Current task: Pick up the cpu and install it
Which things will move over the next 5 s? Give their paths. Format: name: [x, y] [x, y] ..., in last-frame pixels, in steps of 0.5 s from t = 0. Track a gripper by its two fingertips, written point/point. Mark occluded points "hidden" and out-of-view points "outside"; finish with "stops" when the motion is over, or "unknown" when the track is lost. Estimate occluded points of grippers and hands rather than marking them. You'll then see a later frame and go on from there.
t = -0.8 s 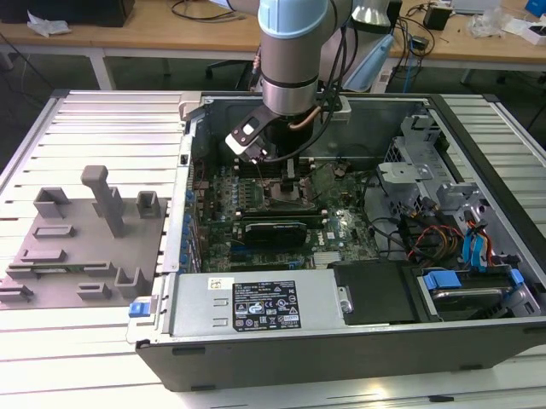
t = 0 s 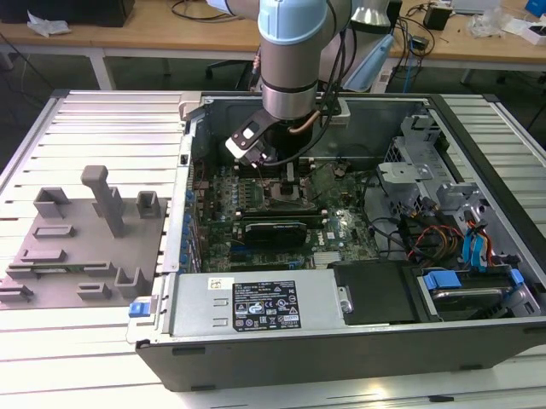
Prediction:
gripper: [286, 192]/[286, 192] [286, 193]/[286, 192] [286, 193]/[286, 193] [286, 193]/[286, 193] [286, 189]/[286, 189] [287, 180]/[287, 180] [288, 171]/[288, 171] stops

